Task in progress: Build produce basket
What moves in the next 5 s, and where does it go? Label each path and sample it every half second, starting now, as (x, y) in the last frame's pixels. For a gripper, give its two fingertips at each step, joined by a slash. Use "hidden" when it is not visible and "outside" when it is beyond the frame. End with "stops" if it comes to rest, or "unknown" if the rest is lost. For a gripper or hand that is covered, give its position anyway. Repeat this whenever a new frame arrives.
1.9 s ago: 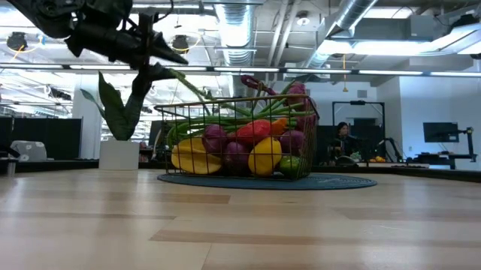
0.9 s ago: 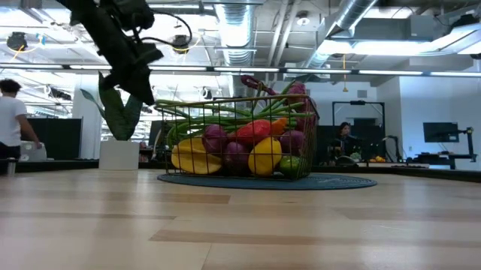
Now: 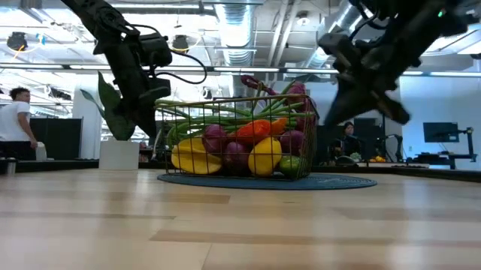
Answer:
long green beans: (218, 112) (218, 112) (219, 110) (225, 108) (232, 107) stops
wire basket of produce: (238, 138) (238, 138) (237, 138) (247, 138) (258, 137) (262, 137) stops
robot's left gripper: (155, 138)/(155, 138) (165, 137)/(165, 137) (188, 130)/(188, 130) (193, 126)/(193, 126) (188, 129)/(188, 129) (176, 90)/(176, 90) (155, 56)/(155, 56) (146, 52)/(146, 52) (149, 70)/(149, 70) (137, 64)/(137, 64) (121, 60)/(121, 60)
robot's right gripper: (323, 127)/(323, 127) (310, 121)/(310, 121) (306, 123)/(306, 123) (330, 116)/(330, 116) (340, 109)/(341, 109) (353, 97)/(353, 97) outside outside (405, 1)/(405, 1) (401, 0)/(401, 0) (400, 4)/(399, 5)

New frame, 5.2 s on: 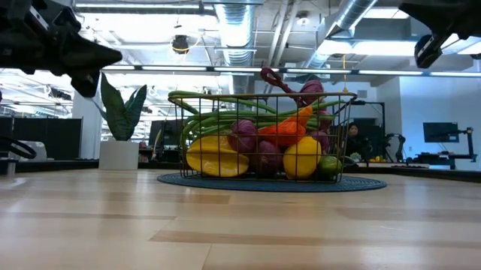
robot's left gripper: (120, 56)/(120, 56) (127, 65)/(127, 65) stops
robot's right gripper: (403, 2)/(403, 3) (392, 48)/(392, 49) (385, 55)/(385, 55) (395, 50)/(395, 50) (406, 67)/(405, 67) (393, 58)/(392, 58) (391, 64)/(391, 64) (379, 72)/(377, 74) stops

